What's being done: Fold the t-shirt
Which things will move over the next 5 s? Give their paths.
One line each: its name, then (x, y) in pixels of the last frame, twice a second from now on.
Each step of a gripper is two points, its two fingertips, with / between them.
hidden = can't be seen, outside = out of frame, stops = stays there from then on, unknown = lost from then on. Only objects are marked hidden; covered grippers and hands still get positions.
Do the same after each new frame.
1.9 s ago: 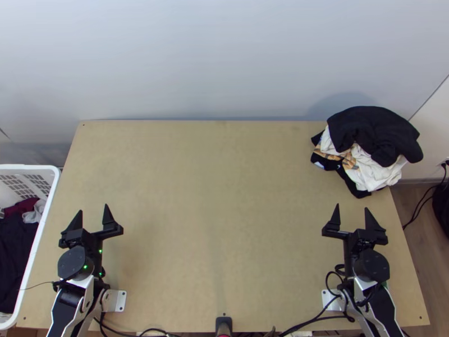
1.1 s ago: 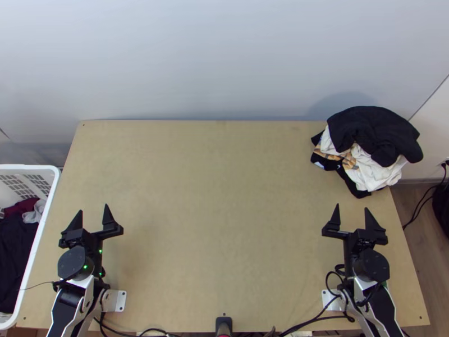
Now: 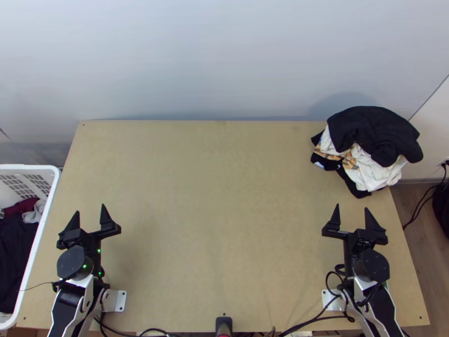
dark navy t-shirt: (11, 260) (11, 260) (11, 260) (11, 260) (11, 260) (11, 260) (11, 260) (11, 260) (12, 244) (14, 224) (15, 204)
robot's left gripper: (84, 213)/(110, 207) (82, 209)/(110, 205) (51, 196)/(82, 186) outside/(17, 162) outside outside outside outside outside outside outside
robot's right gripper: (336, 203)/(367, 207) (341, 201)/(372, 206) (345, 191)/(378, 195) (351, 184)/(385, 190) (352, 180)/(386, 185) (349, 182)/(385, 186) (350, 188)/(386, 190) (354, 190)/(390, 192) (356, 189)/(393, 192) (360, 186)/(397, 190) (369, 191)/(407, 196)

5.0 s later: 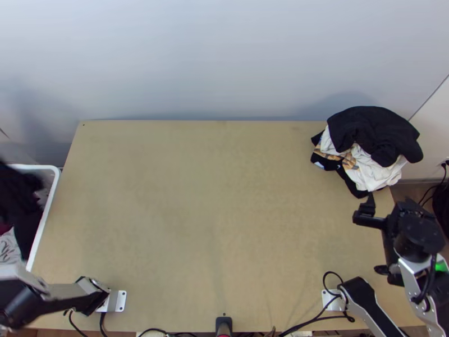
dark navy t-shirt: (15, 204) (73, 190) (130, 177) (188, 193) (210, 209) (213, 212) stops
robot's left gripper: outside (62, 75)/(62, 75) (201, 121)/(201, 121) (294, 170)/(294, 170) (307, 207)/(330, 228) (216, 173)/(244, 185) (145, 173)/(172, 176) (132, 181)/(157, 179) (149, 167)/(172, 166) (151, 172)/(173, 171) (164, 172)/(166, 172)
robot's right gripper: (369, 191)/(407, 196) (375, 195)/(413, 202) (376, 194)/(415, 202) (385, 195)/(424, 205) (389, 198)/(428, 210) (358, 185)/(394, 191) (293, 174)/(324, 169) (245, 166)/(271, 160) (212, 175)/(236, 168) (188, 196)/(210, 185) (190, 195)/(195, 193)

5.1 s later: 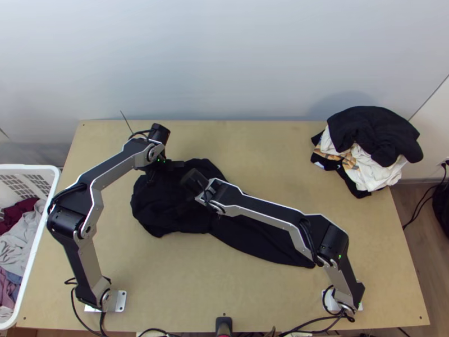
dark navy t-shirt: (213, 212) (202, 194) (203, 135) (199, 133) (192, 145) (195, 161) (211, 181) (228, 202) (233, 207) stops
robot's left gripper: (165, 171)/(165, 171) (154, 141)/(155, 141) (112, 88)/(112, 88) (95, 88)/(95, 88) (100, 122)/(101, 122) (23, 74)/(24, 74) (115, 69)/(115, 69) (202, 110)/(202, 110) (201, 122)/(221, 119) (168, 142)/(193, 141) (153, 174)/(177, 176)
robot's right gripper: (191, 195)/(193, 194) (213, 156)/(213, 156) (263, 102)/(263, 102) (308, 71)/(308, 71) (309, 92)/(310, 92) (283, 148)/(283, 148) (255, 193)/(255, 193) (283, 211)/(283, 211) (295, 197)/(310, 198) (263, 178)/(285, 175) (217, 187)/(237, 178)

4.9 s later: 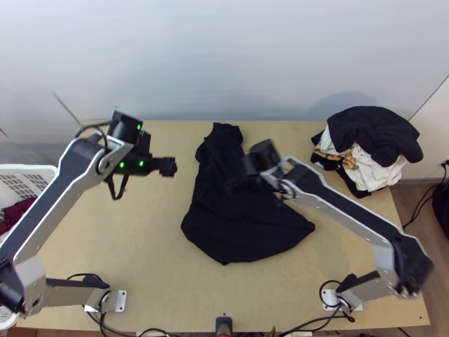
dark navy t-shirt: (235, 209) (235, 209) (235, 209) (235, 209) (236, 206) (241, 201) (246, 196) (251, 191) (251, 190) (251, 189) (253, 181)
robot's left gripper: (154, 166)/(178, 167) (151, 193)/(175, 196) (152, 199)/(175, 203) (156, 201)/(179, 205) (173, 206)/(195, 213) (190, 226)/(210, 238) (204, 246)/(222, 262) (217, 258)/(235, 277) (225, 244)/(243, 262) (230, 248)/(231, 249) (212, 212)/(212, 212)
robot's right gripper: (224, 185)/(245, 176) (198, 197)/(218, 186) (191, 200)/(207, 191) (205, 193)/(206, 193) (251, 156)/(252, 156) (306, 148)/(306, 148) (333, 146)/(333, 146) (337, 144)/(337, 144) (338, 146)/(339, 146) (340, 146)/(341, 146) (345, 144)/(345, 144)

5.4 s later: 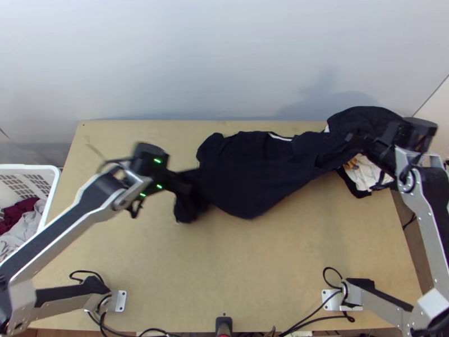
dark navy t-shirt: (256, 171) (251, 173) (247, 176) (242, 179) (242, 179) (241, 180) (241, 180) (242, 180) (244, 171) (246, 132) (262, 144)
robot's left gripper: (179, 174)/(179, 174) (139, 156)/(139, 156) (145, 164)/(145, 164) (152, 157)/(162, 156) (174, 165)/(191, 166) (199, 204)/(215, 212) (201, 204)/(217, 211) (209, 201)/(212, 202) (194, 168)/(194, 168) (115, 95)/(115, 95) (50, 82)/(50, 82)
robot's right gripper: (358, 137)/(359, 137) (374, 129)/(375, 130) (366, 128)/(366, 129) (347, 129)/(348, 129) (341, 134)/(341, 134) (341, 134)/(342, 134) (341, 135)/(341, 135) (340, 138)/(340, 139) (354, 125)/(354, 125) (409, 82)/(409, 83) outside

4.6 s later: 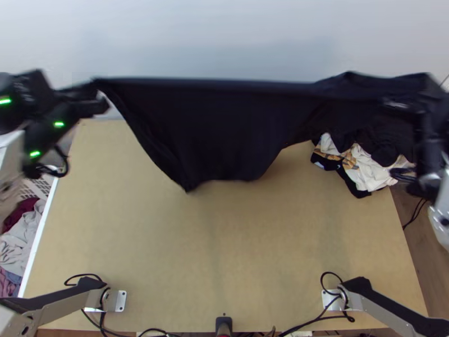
dark navy t-shirt: (246, 123) (267, 149) (243, 197) (232, 193) (228, 179) (228, 177) (228, 176) (228, 178) (228, 185) (229, 189) (229, 190)
robot's left gripper: (97, 80)/(97, 80) (43, 95)/(43, 95) (39, 127)/(39, 127) (112, 120)/(112, 120) (129, 106)/(129, 106) (137, 110)/(137, 110) (144, 108)/(144, 108) (143, 118)/(143, 118) (141, 132)/(141, 132) (143, 154)/(143, 154) (143, 168)/(143, 168)
robot's right gripper: (428, 73)/(429, 74) outside outside (375, 123)/(375, 123) (333, 99)/(333, 99) (310, 95)/(311, 95) (301, 101)/(301, 101) (300, 109)/(300, 109) (301, 127)/(301, 127) (301, 146)/(301, 147) (300, 160)/(300, 160)

